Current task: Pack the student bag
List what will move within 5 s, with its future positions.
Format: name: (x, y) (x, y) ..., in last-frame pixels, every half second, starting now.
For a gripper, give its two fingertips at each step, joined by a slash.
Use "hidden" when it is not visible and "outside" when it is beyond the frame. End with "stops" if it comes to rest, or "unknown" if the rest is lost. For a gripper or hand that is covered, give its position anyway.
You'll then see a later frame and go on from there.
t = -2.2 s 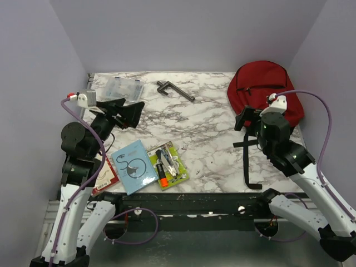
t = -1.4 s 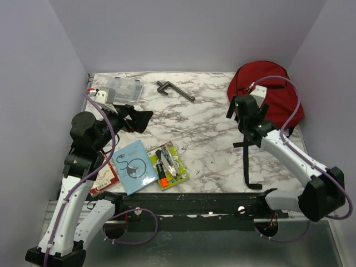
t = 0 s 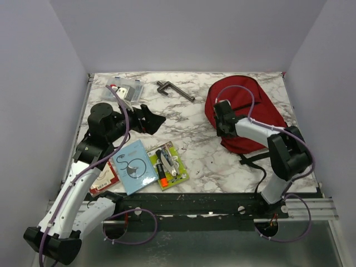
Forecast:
red backpack: (245, 115) (232, 128) (231, 131) (231, 131) (231, 131) (232, 131) (233, 131) (235, 132) stops
robot's left gripper: (149, 112)/(165, 117) (162, 121)/(176, 122) (184, 143)/(198, 139) (195, 145)/(206, 137) (193, 151)/(205, 143) (201, 146)/(203, 146) (203, 142)/(203, 142) (204, 138)/(204, 138) (202, 137)/(202, 137) (200, 139)/(204, 138) (195, 146)/(209, 143)
robot's right gripper: (222, 133)/(222, 133) (209, 154)/(214, 154) (217, 141)/(228, 142) (224, 138)/(234, 140) (217, 142)/(223, 143) (212, 141)/(217, 141) (226, 131)/(226, 131) (243, 120)/(243, 120) (262, 121)/(262, 121) (252, 114)/(259, 117) (238, 125)/(252, 133)

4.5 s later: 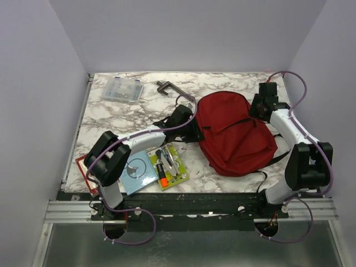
red backpack: (235, 134) (234, 134) (233, 135) (233, 132) (234, 129) (232, 126) (231, 124) (230, 126) (229, 128) (225, 133) (223, 135)
robot's left gripper: (200, 139)/(204, 138) (195, 146)/(208, 143) (191, 136)/(204, 139) (188, 140)/(202, 143) (193, 144)/(207, 145) (204, 137)/(217, 136) (219, 117)/(230, 117) (225, 108)/(235, 109) (235, 109)/(236, 109) (228, 114)/(228, 114) (234, 110)/(234, 110)
robot's right gripper: (252, 114)/(259, 117) (238, 125)/(252, 134) (237, 124)/(250, 133) (244, 129)/(246, 130) (248, 119)/(248, 119) (243, 113)/(243, 113) (240, 109)/(240, 109) (237, 109)/(237, 109) (239, 112)/(239, 112) (243, 122)/(256, 128) (239, 124)/(254, 129)

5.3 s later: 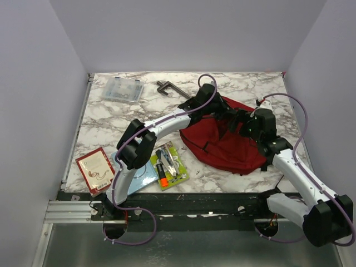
orange and black highlighter: (162, 175) (162, 175) (162, 175) (162, 175) (162, 175) (162, 175) (162, 175) (161, 175) (160, 172) hidden (211, 134)
robot's left gripper: (236, 113)/(236, 113) (235, 112)/(235, 112) (229, 117)/(232, 115) (188, 122)/(201, 116) (159, 168)/(172, 165) (155, 176)/(165, 174) (159, 181)/(169, 177) (160, 183)/(167, 180) (160, 180)/(165, 179) (175, 149)/(180, 149) (212, 138)/(216, 139)
robot's right gripper: (230, 122)/(247, 126) (231, 122)/(245, 125) (239, 125)/(239, 125) (236, 127)/(236, 127) (233, 126)/(233, 126) (230, 127)/(230, 127) (229, 128)/(229, 128) stops

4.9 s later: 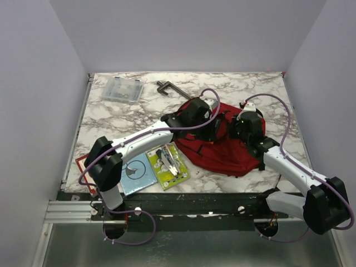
orange and black highlighter: (211, 134) (212, 134) (217, 131) hidden hidden hidden hidden hidden hidden hidden hidden
robot's left gripper: (211, 138)/(215, 139) (212, 139)/(216, 140) (217, 135)/(222, 136) (210, 134)/(219, 136) (213, 127)/(215, 128) (222, 139)/(225, 139) (204, 136)/(217, 137) (160, 164)/(177, 157) (165, 172)/(179, 161) (169, 171)/(178, 164) (167, 171)/(173, 167)

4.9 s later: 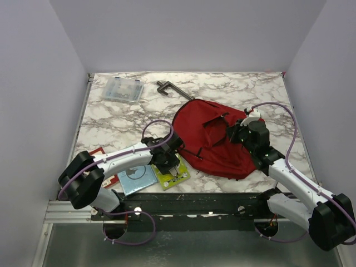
white and grey stapler: (169, 162) (171, 154) (173, 146) (179, 139) (206, 137) hidden hidden hidden (219, 136) (218, 138) (218, 141)
robot's left gripper: (170, 171)/(176, 166) (160, 160)/(167, 159) (160, 152)/(168, 152) (170, 136)/(177, 139) (196, 132)/(200, 138) (216, 124)/(219, 130) (214, 127)/(224, 134) (199, 116)/(212, 120) (200, 125)/(209, 126) (214, 127)/(214, 127) (217, 130)/(217, 130)
robot's right gripper: (226, 129)/(226, 129) (226, 129)/(226, 129) (226, 129)/(226, 129) (226, 128)/(226, 128) (225, 128)/(225, 128) (222, 129)/(222, 129) (225, 129)/(225, 129) (226, 130)/(226, 130) (225, 130)/(225, 130) (218, 138)/(223, 138) (220, 125)/(233, 129)

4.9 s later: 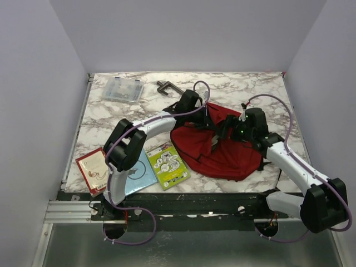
red backpack: (215, 142) (220, 148) (222, 152) (221, 153) (221, 154) (222, 154) (222, 154) (221, 150) (220, 146) stops
white and grey stapler: (217, 140) (221, 148) (222, 152) (220, 154) (219, 154) (218, 154) hidden hidden hidden hidden hidden
robot's left gripper: (217, 129)/(217, 129) (221, 132)/(221, 132) (220, 133)/(220, 133) (218, 134)/(220, 134) (219, 124)/(225, 124) (217, 136)/(218, 136) (220, 134)/(220, 134) (220, 134)/(221, 134) (217, 112)/(225, 110) (220, 117)/(225, 115) (221, 118)/(228, 115)
robot's right gripper: (217, 132)/(230, 135) (231, 121)/(235, 123) (225, 137)/(228, 139) (227, 144)/(228, 145) (228, 136)/(231, 138) (234, 131)/(236, 135) (232, 131)/(234, 135) (233, 131)/(233, 131) (230, 117)/(230, 117) stops

